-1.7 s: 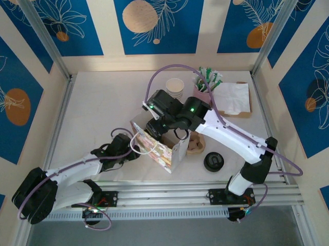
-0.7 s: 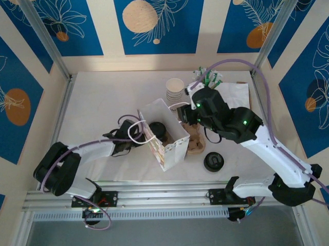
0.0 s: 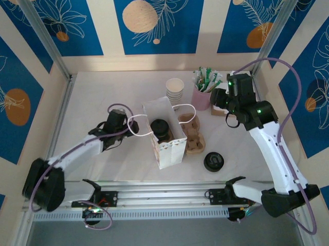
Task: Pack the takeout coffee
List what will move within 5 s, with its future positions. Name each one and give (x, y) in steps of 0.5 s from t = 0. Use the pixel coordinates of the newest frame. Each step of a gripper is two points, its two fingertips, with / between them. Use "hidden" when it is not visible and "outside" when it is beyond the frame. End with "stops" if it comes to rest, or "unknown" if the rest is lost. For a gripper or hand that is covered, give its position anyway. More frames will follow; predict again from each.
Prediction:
green straw: (203, 81) (203, 81) (203, 81) (204, 81) (205, 74) (198, 77) (187, 96) (176, 120) (168, 131) (164, 133) (160, 135)
robot's left gripper: (125, 129)/(135, 126) (114, 137)/(125, 134) (108, 140)/(121, 138) (102, 133)/(118, 134) (110, 130)/(124, 133) (110, 129)/(124, 131) (108, 129)/(122, 130) (108, 131)/(122, 130) stops
robot's right gripper: (215, 94)/(227, 96) (207, 83)/(215, 84) (205, 80)/(210, 81) (209, 76)/(210, 76) (218, 66)/(219, 66) (212, 74)/(212, 74) (194, 93)/(194, 93) (186, 115)/(186, 114) (172, 120)/(172, 120) (171, 123)/(171, 123) (165, 118)/(170, 115)

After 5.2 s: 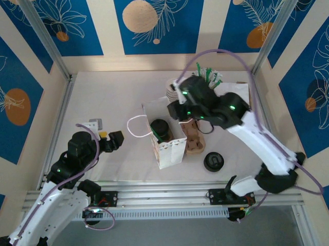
white paper napkin: (231, 98) (231, 98) (231, 98) (231, 98) (231, 98) (231, 98) (231, 97) (232, 97) (233, 97) (214, 102) (180, 113)
robot's left gripper: (107, 133)/(121, 131) (104, 133)/(119, 131) (102, 138)/(117, 135) (99, 143)/(114, 139) (99, 146)/(114, 141) (99, 146)/(114, 142) (99, 146)/(114, 142) (95, 144)/(110, 140) (88, 120)/(106, 125) (114, 105)/(127, 123) (139, 92)/(149, 113)
robot's right gripper: (171, 108)/(179, 104) (226, 92)/(237, 96) (228, 102)/(233, 109) (231, 106)/(234, 114) (228, 109)/(231, 116) (230, 106)/(232, 113) (231, 104)/(232, 109) (232, 105)/(232, 106) (239, 92)/(239, 92) (224, 97)/(224, 97) (189, 110)/(190, 109)

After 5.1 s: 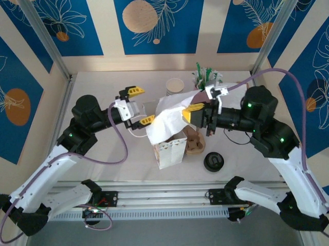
white paper napkin: (172, 116) (169, 115) (170, 108) (168, 105) (165, 102) (162, 102) (159, 108) (152, 112) (154, 125) (150, 124) (147, 125)
robot's left gripper: (145, 92)/(154, 114) (145, 92)/(155, 115) (141, 95)/(151, 118) (145, 99)/(154, 121) (148, 103)/(155, 119) (150, 104)/(151, 106) (144, 99)/(144, 100) (140, 99)/(140, 99) (146, 108)/(146, 109) (147, 111)/(147, 112) (147, 112)/(148, 115)
robot's right gripper: (183, 111)/(183, 111) (177, 106)/(177, 106) (176, 105)/(177, 104) (171, 103)/(172, 103) (166, 104)/(166, 103) (162, 110)/(162, 110) (161, 133)/(169, 121) (175, 128)/(187, 110) (161, 128)/(172, 103) (151, 126)/(160, 102) (153, 120)/(156, 111)

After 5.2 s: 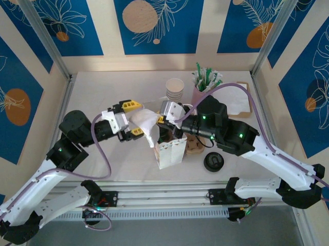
white paper napkin: (147, 126) (159, 119) (161, 119) (159, 122) (161, 128) (164, 133) stops
robot's left gripper: (142, 106)/(149, 124) (118, 106)/(135, 128) (102, 114)/(124, 125) (101, 122)/(122, 129) (98, 123)/(119, 128) (98, 123)/(119, 128) (94, 120)/(116, 124) (87, 113)/(111, 115) (89, 115)/(112, 116) (89, 119)/(111, 117) (82, 125)/(101, 118)
robot's right gripper: (156, 117)/(156, 116) (171, 114)/(171, 113) (168, 111)/(168, 111) (170, 115)/(170, 114) (165, 120)/(172, 116) (163, 120)/(172, 115) (169, 114)/(180, 107) (199, 106)/(222, 98) (218, 108)/(241, 109) (218, 114)/(238, 116) (218, 113)/(238, 116)

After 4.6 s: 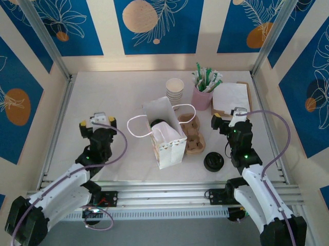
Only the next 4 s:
robot's left gripper: (86, 121)/(107, 117) (83, 125)/(102, 119) (88, 121)/(106, 117) (91, 117)/(109, 115) (97, 117)/(115, 118) stops
robot's right gripper: (218, 114)/(237, 116) (218, 113)/(237, 115) (217, 112)/(236, 113) (212, 114)/(231, 115) (207, 116)/(225, 115) stops

